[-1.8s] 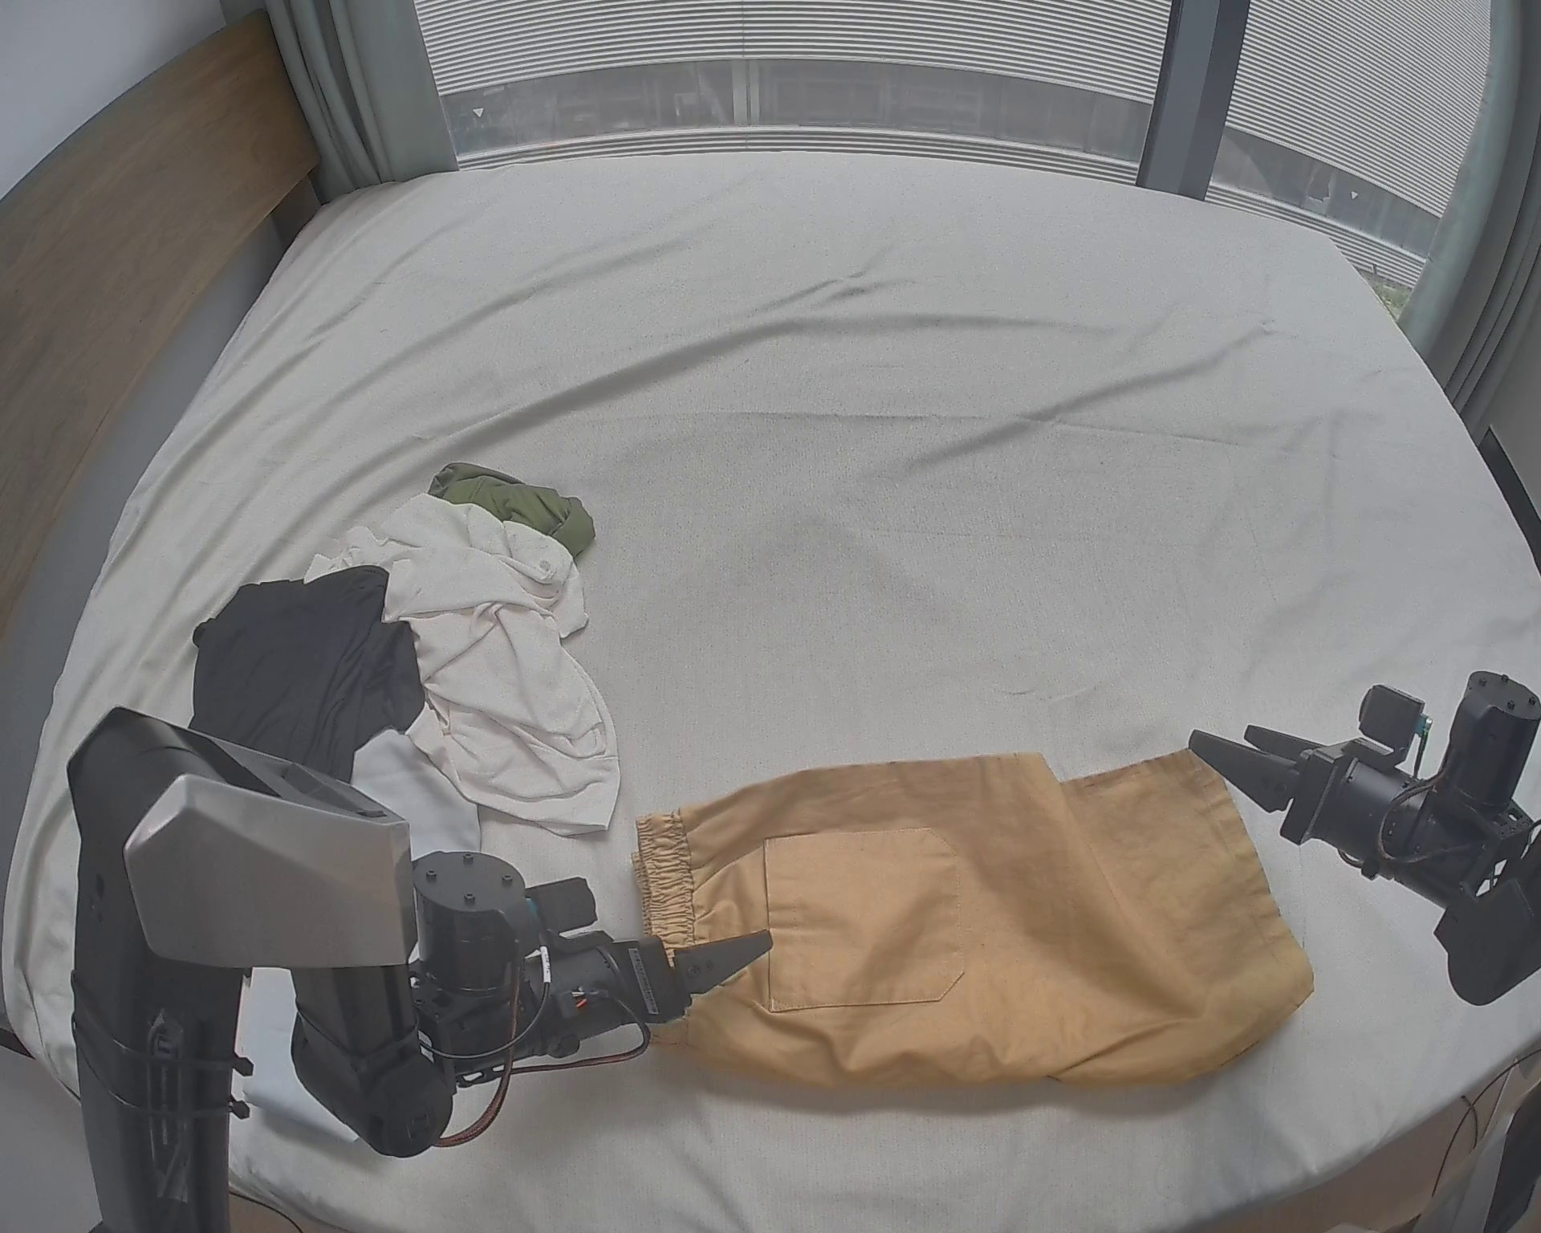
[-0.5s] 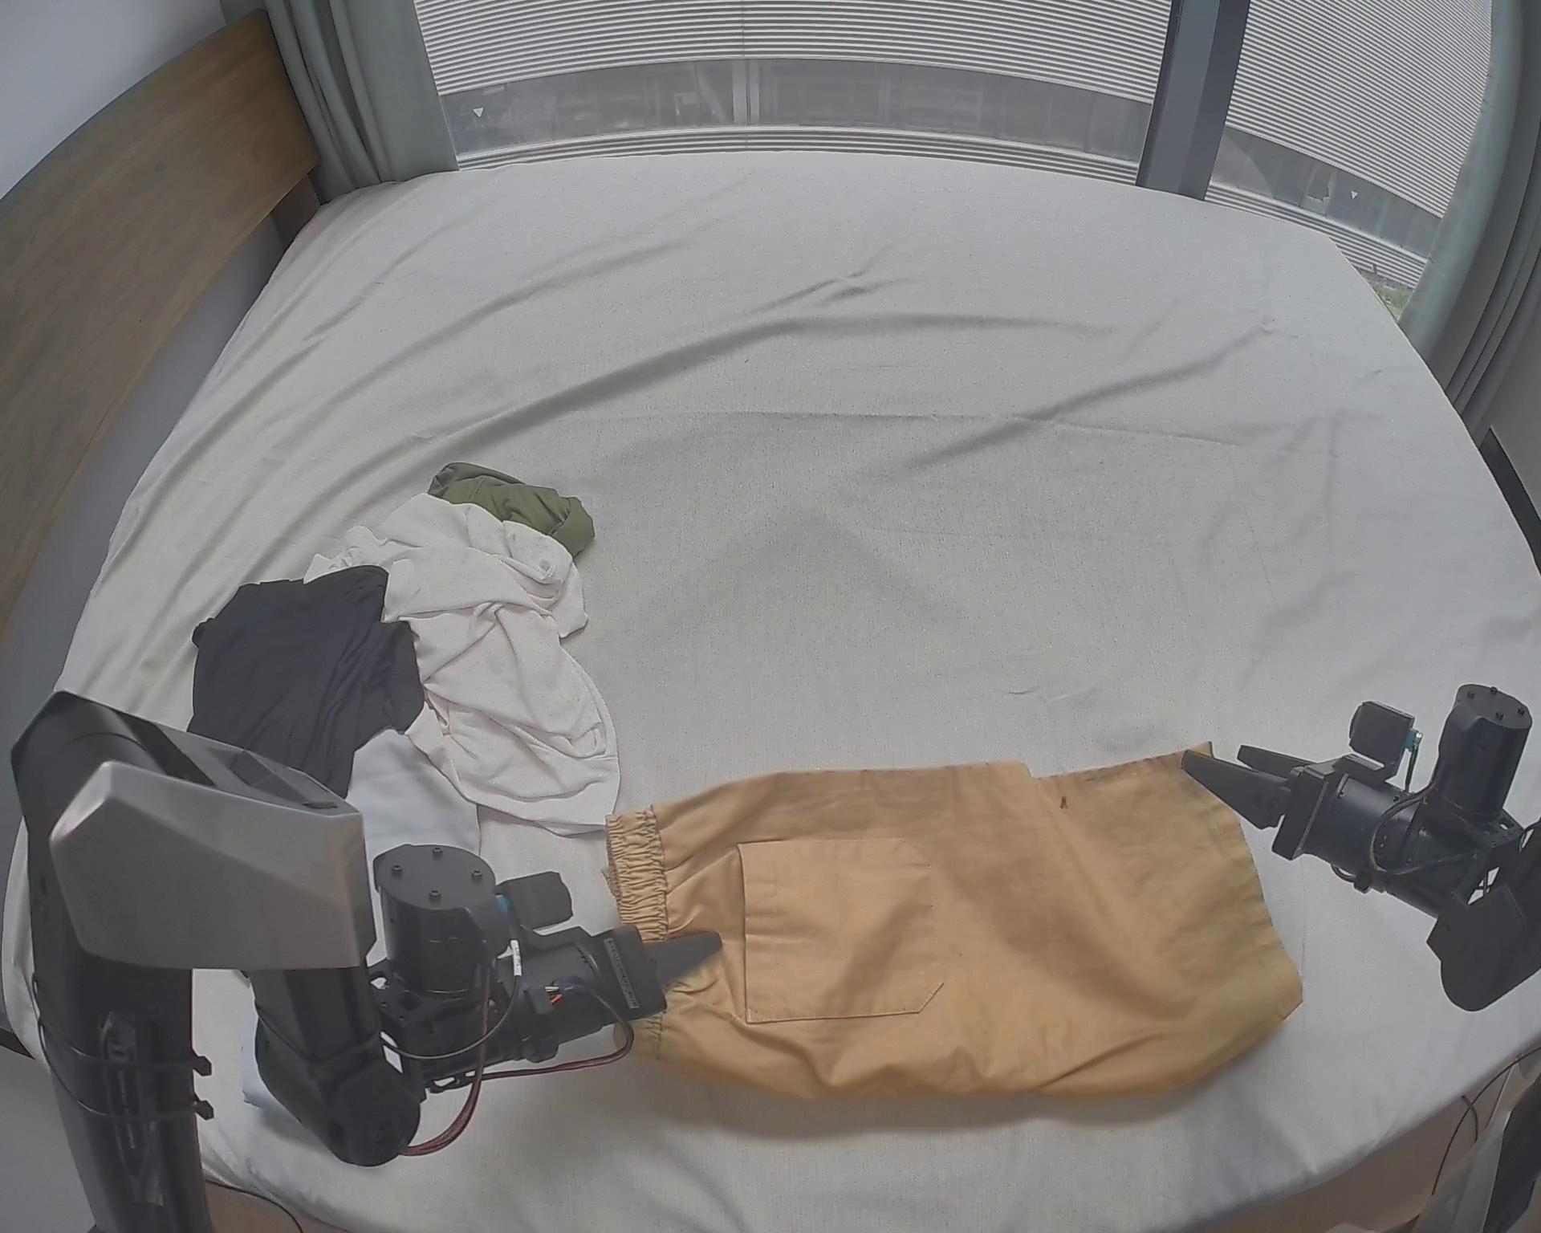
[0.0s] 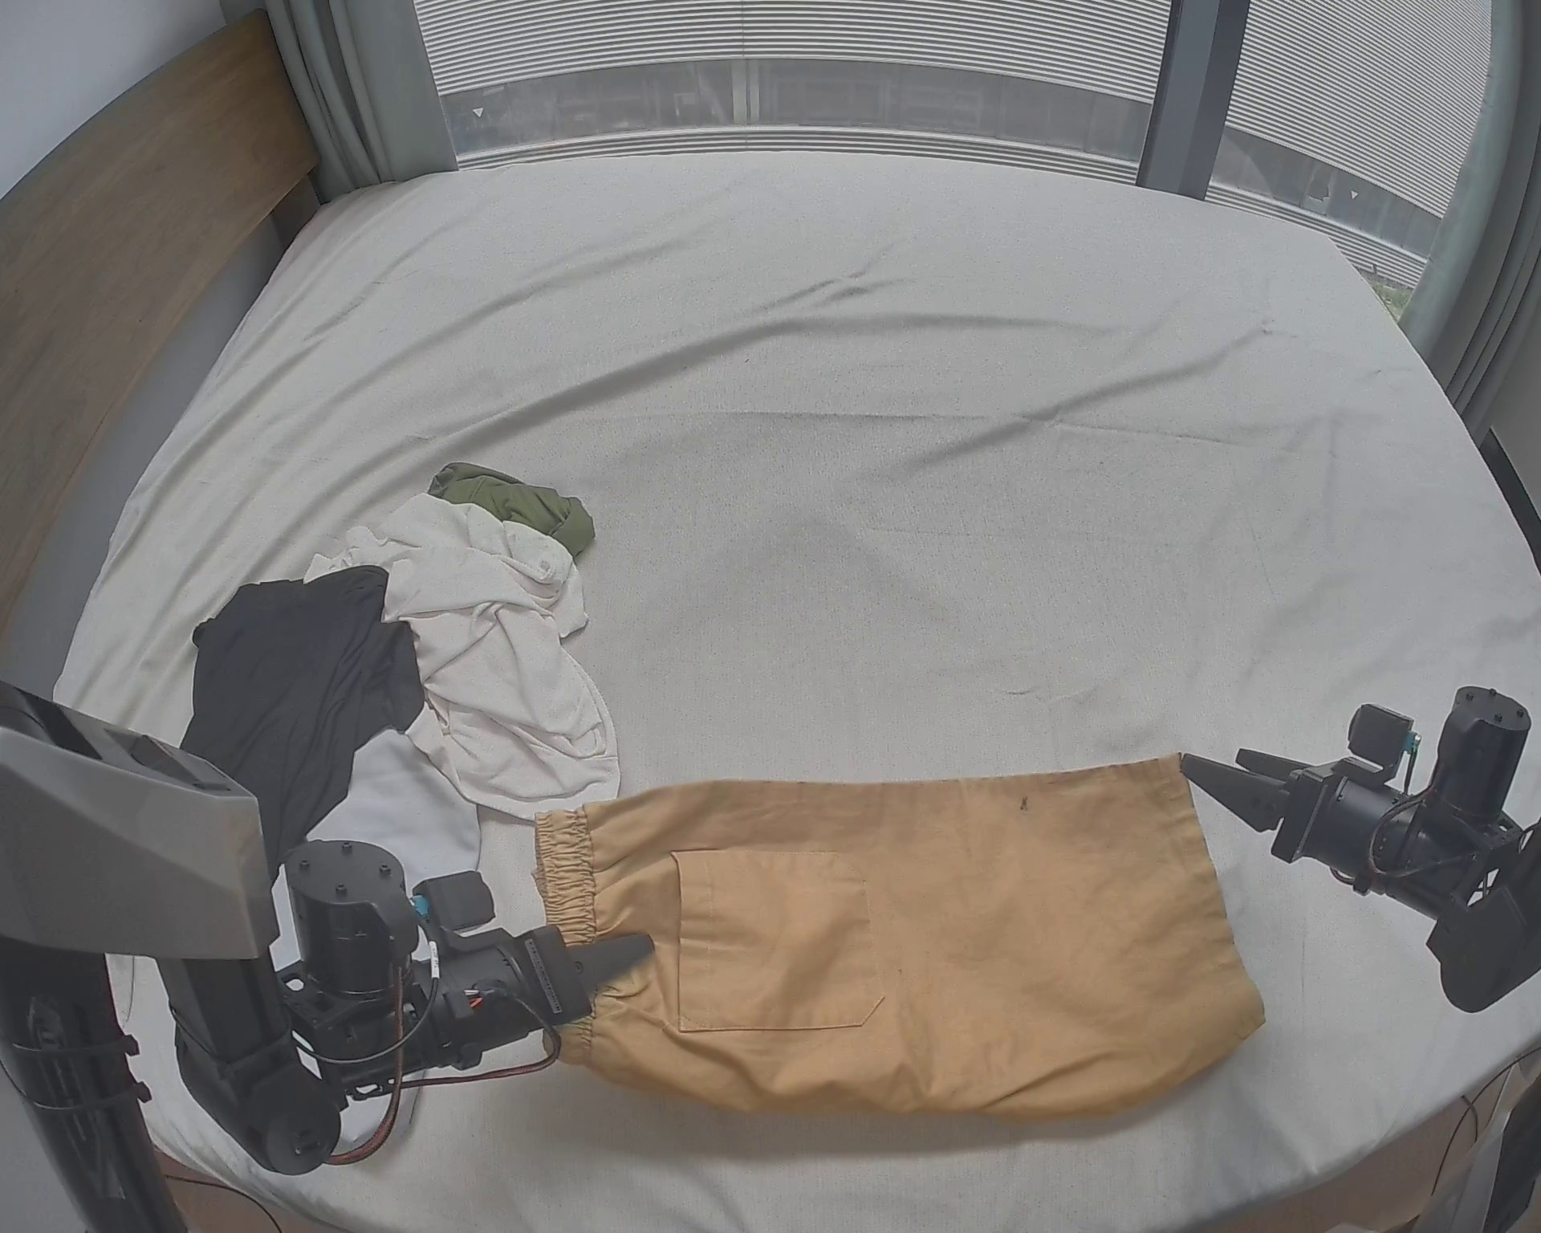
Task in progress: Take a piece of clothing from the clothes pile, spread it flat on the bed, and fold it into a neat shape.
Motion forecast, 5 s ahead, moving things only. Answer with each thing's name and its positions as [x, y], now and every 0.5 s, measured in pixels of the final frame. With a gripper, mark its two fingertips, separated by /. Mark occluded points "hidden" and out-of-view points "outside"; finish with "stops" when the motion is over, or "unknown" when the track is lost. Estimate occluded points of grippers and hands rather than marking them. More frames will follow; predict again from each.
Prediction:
tan shorts: [901, 939] [852, 944] [815, 944] [778, 944] [801, 942] [840, 939] [879, 937] [911, 939] [927, 944] stops
robot's left gripper: [632, 943]/[642, 940] [571, 933]/[580, 929] [495, 937]/[502, 933] [484, 921]/[491, 918] [539, 904]/[546, 901] [631, 899]/[640, 898] [752, 890]/[762, 889] [855, 907]/[866, 907] [934, 919]/[945, 919] [986, 933]/[998, 933] [989, 934]/[1001, 934]

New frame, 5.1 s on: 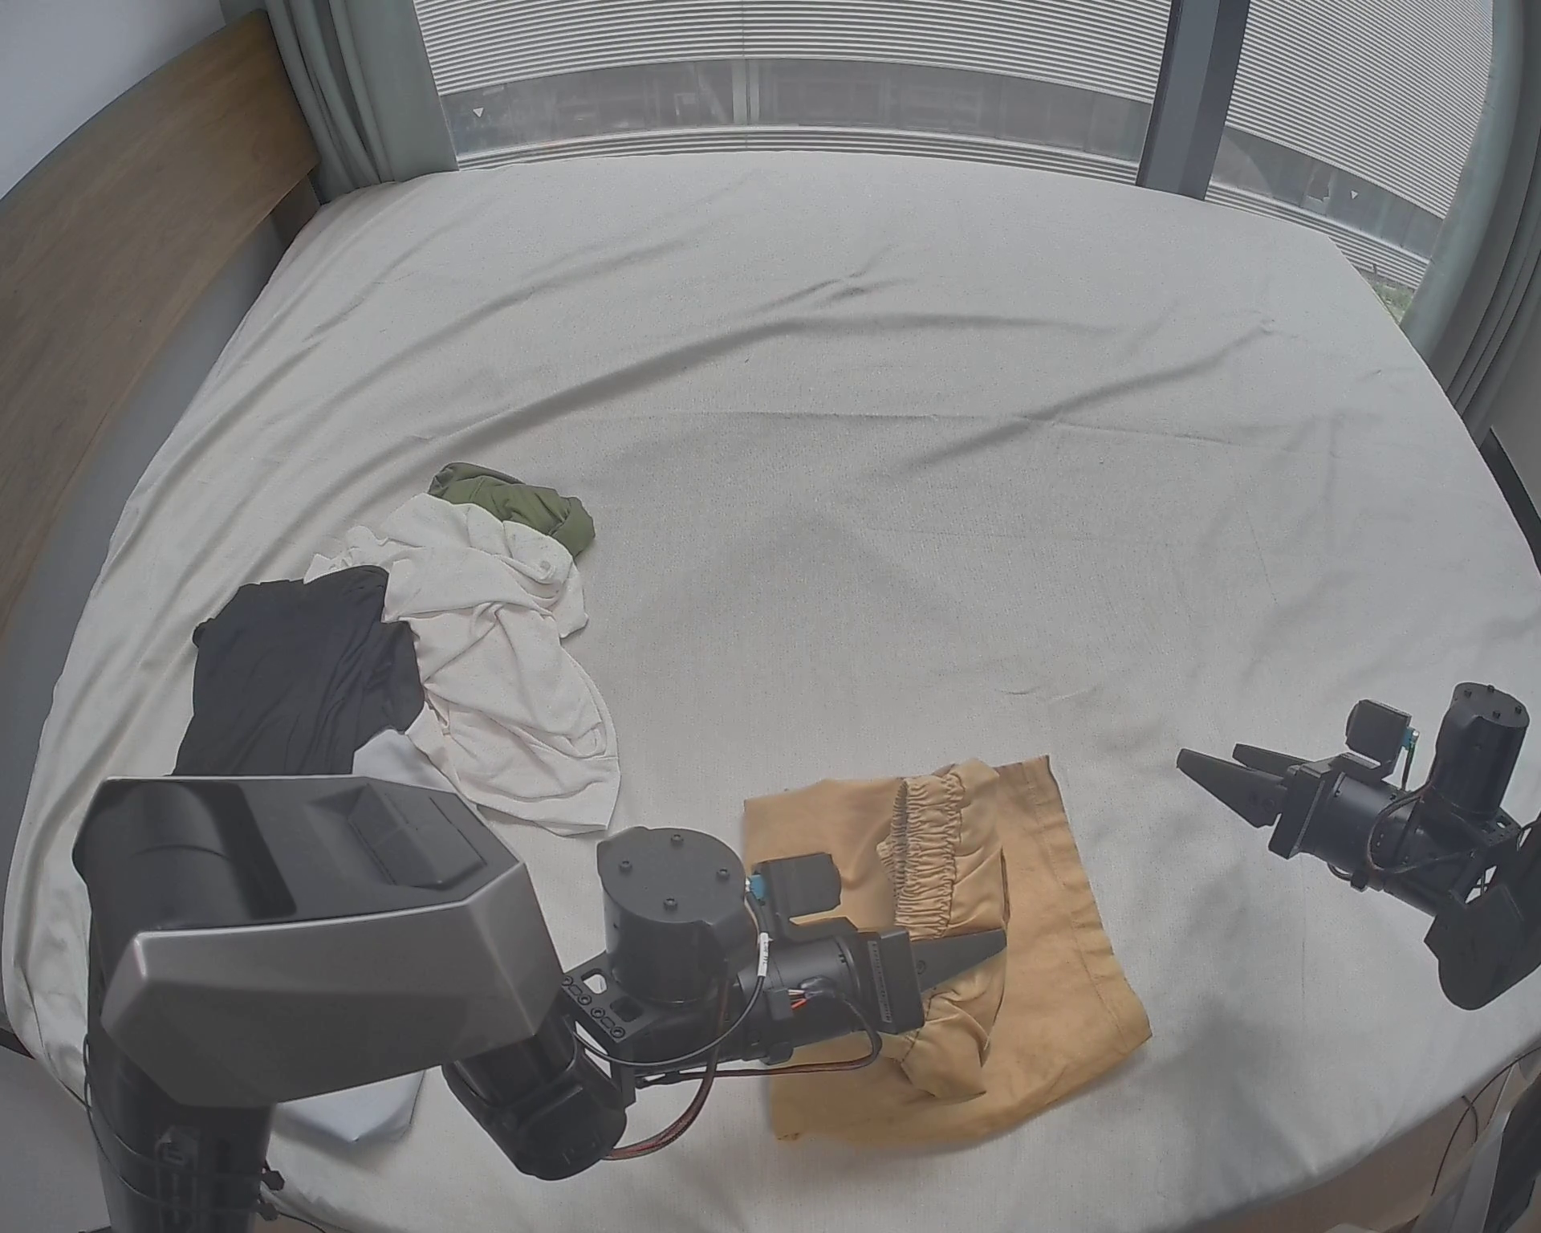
robot's left gripper: [988, 938]/[1000, 937] [949, 935]/[1042, 930] [917, 867]/[1012, 855] [662, 707]/[724, 667] [501, 691]/[552, 675] [466, 765]/[557, 840] [458, 842]/[547, 922] stops
robot's right gripper: [1185, 752]/[1240, 745] [1186, 752]/[1241, 745] [1185, 754]/[1240, 747] [1180, 764]/[1235, 756] [1175, 783]/[1231, 775] [1151, 850]/[1210, 837] [1092, 976]/[1156, 953] [1047, 1035]/[1110, 1009] [1020, 1059]/[1083, 1031] [1026, 1041]/[1064, 1027] [1035, 1030]/[1050, 1024]

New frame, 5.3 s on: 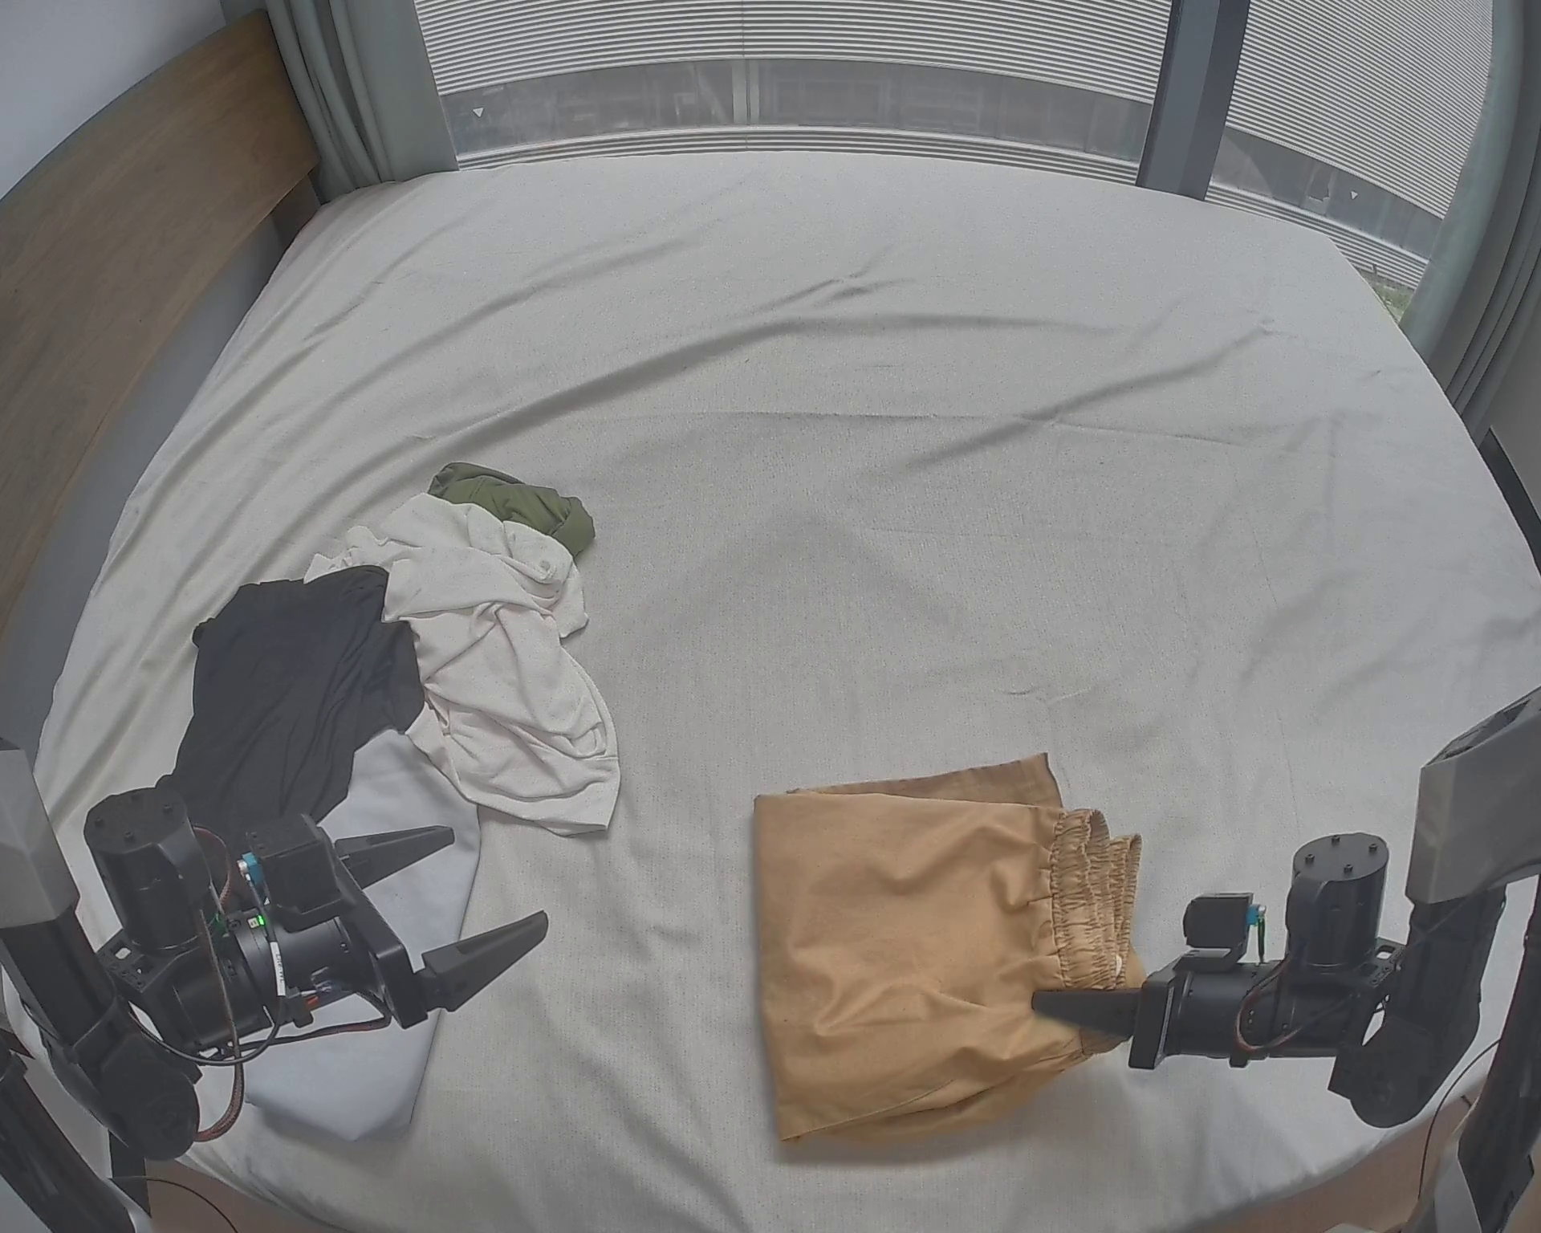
tan shorts: [934, 949] [944, 867] [922, 785] [896, 616] [910, 465] [886, 470] [867, 482] [868, 518] [869, 554] [870, 583] [873, 583]
robot's left gripper: [450, 835]/[539, 921] [449, 856]/[539, 955] [453, 859]/[541, 959] stops
robot's right gripper: [1039, 984]/[1053, 978] [1041, 833]/[1052, 826] [1010, 692]/[1020, 691] [980, 508]/[992, 517] [972, 351]/[984, 365] [925, 304]/[938, 318] [905, 433]/[919, 444] [909, 504]/[925, 514] [919, 630]/[937, 636] [912, 642]/[955, 656] [979, 648]/[1063, 680]

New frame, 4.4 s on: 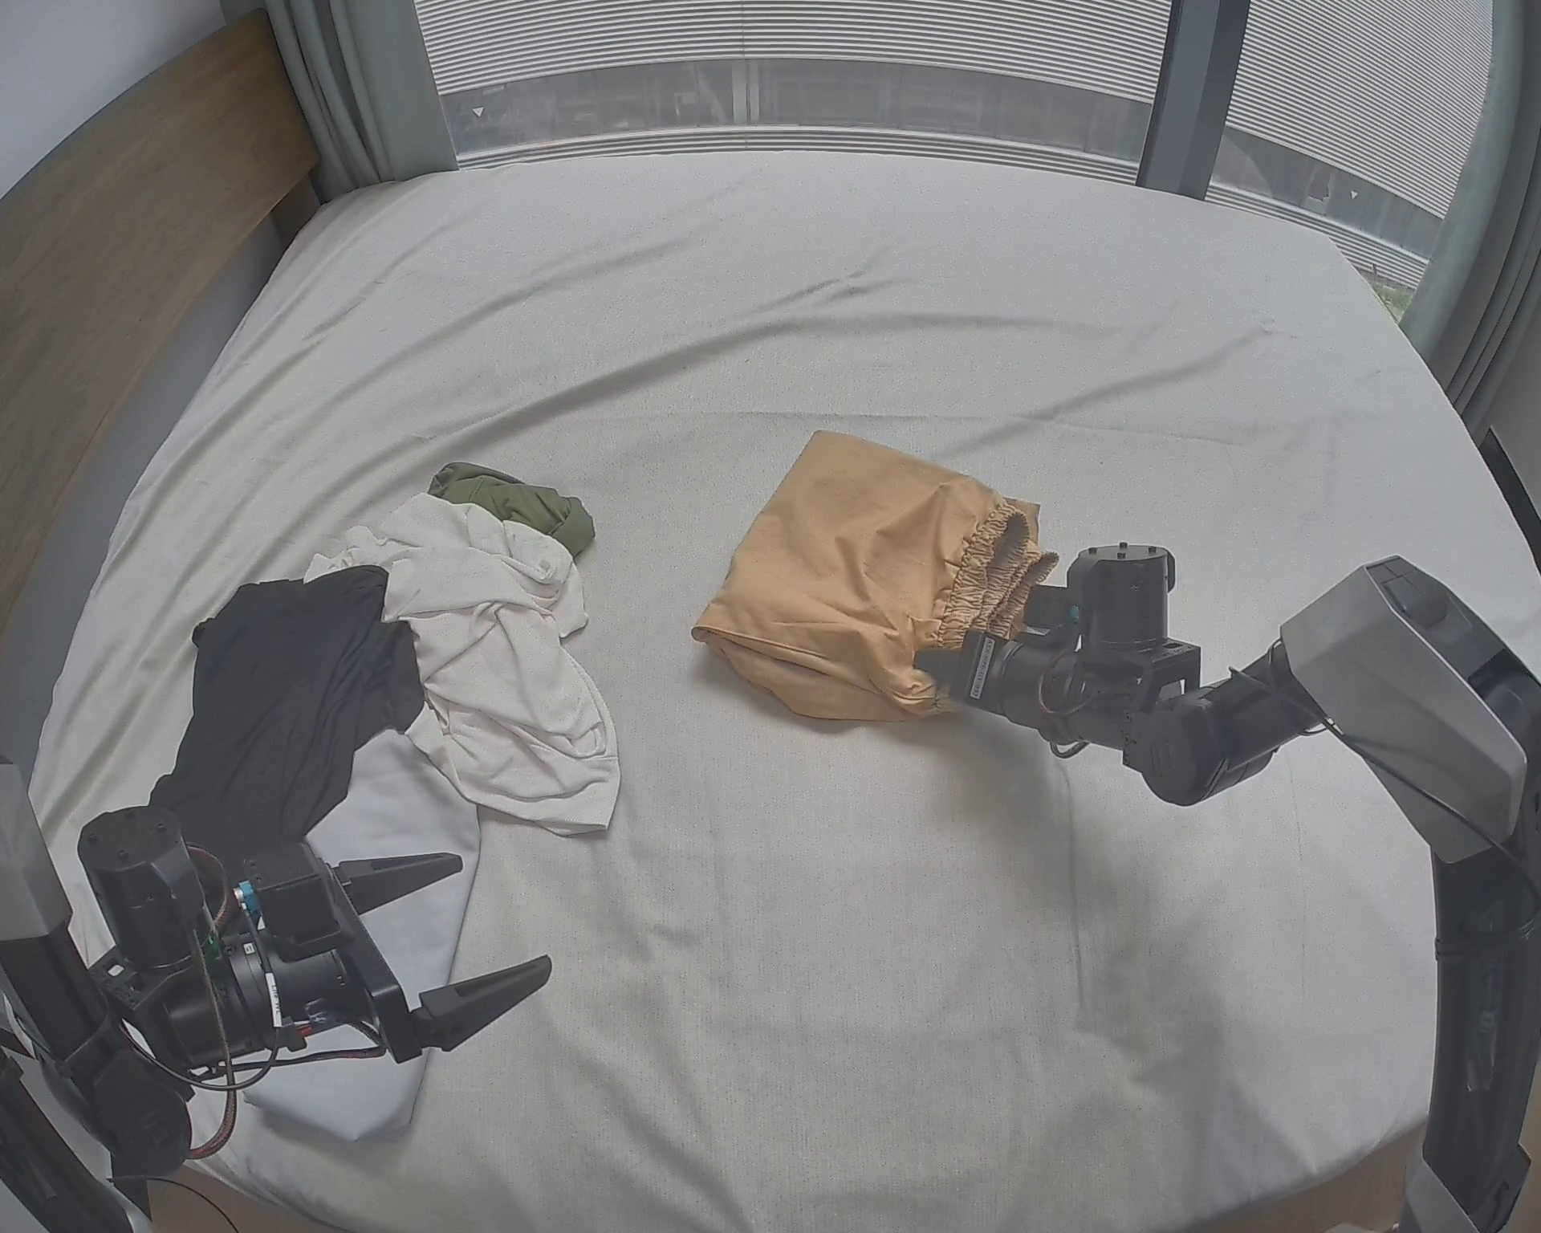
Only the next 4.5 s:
robot's left gripper: [458, 862]/[542, 963] [459, 863]/[543, 962] [481, 861]/[559, 949] [430, 783]/[512, 892] [284, 889]/[349, 998] [175, 983]/[233, 1098] [148, 1049]/[231, 1181] [84, 1026]/[198, 1117] [57, 1019]/[165, 1082] [41, 1014]/[143, 1064]
robot's right gripper: [918, 653]/[941, 661] [950, 640]/[1034, 671] [1064, 607]/[1144, 648] [1245, 553]/[1300, 594] [1449, 658]/[1467, 661] outside [1480, 1002]/[1533, 943] [1456, 1013]/[1539, 954] [1473, 1004]/outside [1453, 1028]/[1535, 971]

